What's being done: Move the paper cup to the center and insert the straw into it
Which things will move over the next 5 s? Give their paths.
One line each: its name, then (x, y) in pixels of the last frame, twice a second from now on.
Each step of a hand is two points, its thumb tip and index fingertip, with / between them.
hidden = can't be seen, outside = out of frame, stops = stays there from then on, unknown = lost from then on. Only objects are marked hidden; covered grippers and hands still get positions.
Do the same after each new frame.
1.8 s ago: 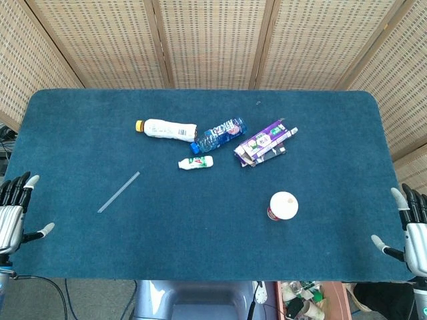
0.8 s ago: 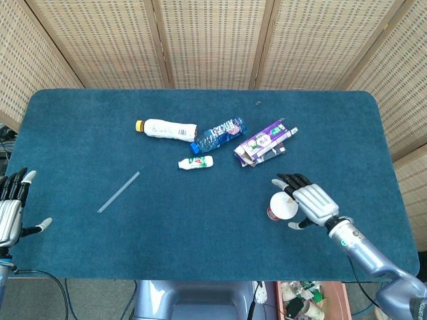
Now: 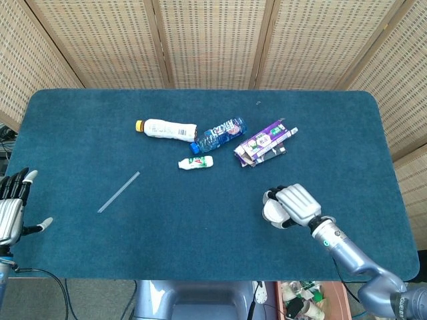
paper cup with white lid: (276, 209) (219, 205) (189, 212) (177, 217) stops
left robot hand: (53, 219)/(37, 171) (55, 219)/(40, 171) (53, 219)/(37, 171) (52, 219)/(36, 170) (52, 219)/(36, 170) (52, 219)/(36, 170) (52, 219)/(36, 170) (63, 212)/(49, 163) (86, 200)/(76, 157) (112, 187)/(113, 159) (132, 179)/(141, 164)
right robot hand: (272, 223)/(264, 200) (218, 219)/(202, 195) (189, 228)/(172, 204) (177, 235)/(158, 211) (182, 236)/(156, 207) (194, 232)/(162, 195) (241, 214)/(213, 173) (315, 212)/(307, 166) (354, 223)/(363, 175) (357, 228)/(371, 180) (357, 227)/(371, 179)

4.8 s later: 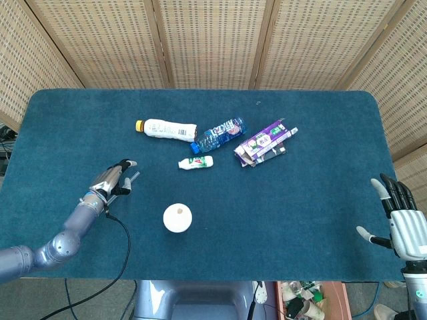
clear plastic straw: (119, 192) (119, 192) hidden (129, 201) (129, 201) (129, 201) (129, 201) (129, 201) (129, 201) (128, 197) (134, 176)
left robot hand: (127, 179)/(137, 163) (138, 179)/(147, 165) (149, 187)/(160, 173) (155, 207)/(169, 191) (152, 212)/(160, 184) (144, 206)/(147, 188) (145, 205)/(147, 192) (148, 204)/(150, 194) (149, 200)/(151, 196) (149, 198)/(150, 195) (151, 175)/(153, 170)
right robot hand: (357, 227)/(372, 179) (356, 227)/(370, 179) (355, 229)/(369, 180) (354, 229)/(367, 181) (353, 230)/(366, 182) (351, 231)/(364, 182) stops

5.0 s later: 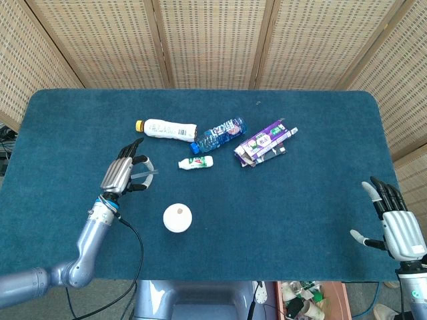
clear plastic straw: (134, 176) (154, 179) (166, 195) (167, 199) (164, 199) (166, 200) (169, 202) (170, 204) (172, 205) (176, 208) (179, 209)
left robot hand: (151, 175)/(153, 170) (157, 177)/(159, 173) (160, 194)/(161, 188) (163, 197)/(164, 191) (159, 197)/(161, 191) (162, 197)/(163, 192) (164, 199)/(165, 193) (166, 200)/(168, 195) (168, 202)/(169, 197) (169, 207)/(171, 187) (156, 215)/(153, 166)

